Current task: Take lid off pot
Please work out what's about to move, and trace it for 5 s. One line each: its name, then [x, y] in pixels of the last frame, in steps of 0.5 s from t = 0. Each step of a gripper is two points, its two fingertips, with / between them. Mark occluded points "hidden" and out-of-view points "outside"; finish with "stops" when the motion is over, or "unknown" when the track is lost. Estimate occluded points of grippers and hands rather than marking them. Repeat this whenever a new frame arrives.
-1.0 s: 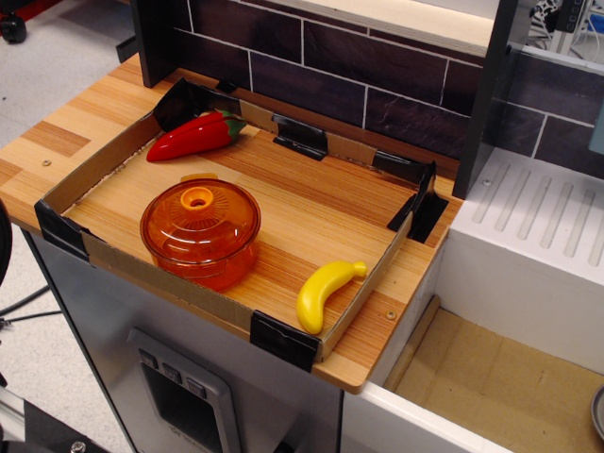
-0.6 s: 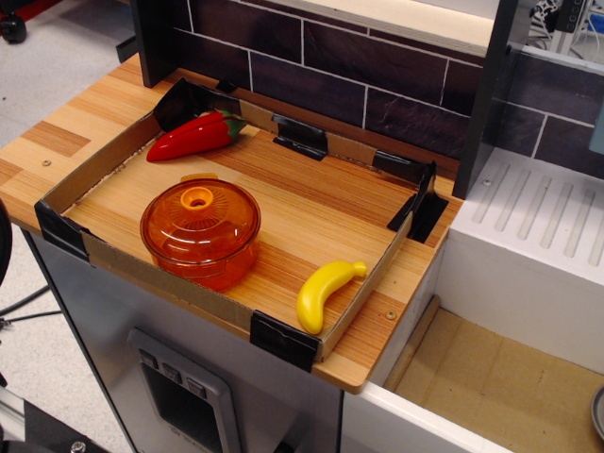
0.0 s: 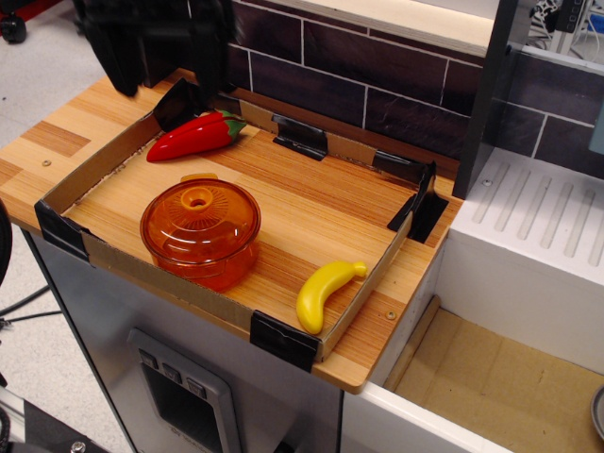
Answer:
orange transparent lid: [200, 219] [200, 219] [200, 219] [201, 219] [204, 220] [214, 203] [258, 171] [309, 161] [299, 175] [276, 177] [270, 186]
black robot gripper: [127, 93]/[210, 107] [142, 172]/[220, 185] [144, 207]/[219, 222] [154, 216]/[222, 228] [176, 214]/[213, 220] [186, 192]/[225, 197] [232, 160]/[275, 164] [288, 150]/[328, 153] [280, 165]/[318, 169] [258, 169]/[294, 173] [253, 178]/[288, 182]

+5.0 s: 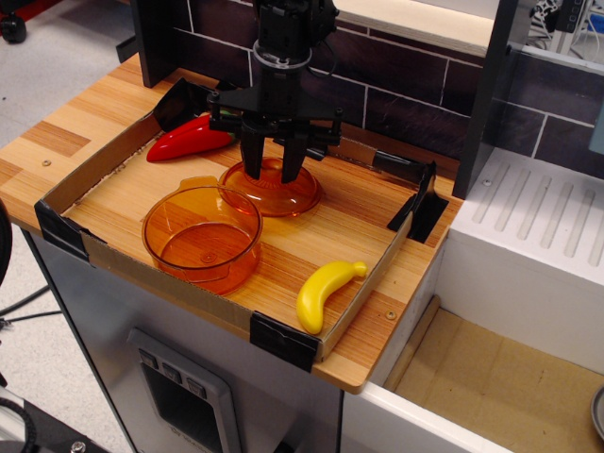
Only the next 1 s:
black robot gripper: [253, 178]/[288, 182] [241, 133]/[305, 134] [226, 64]/[316, 59]

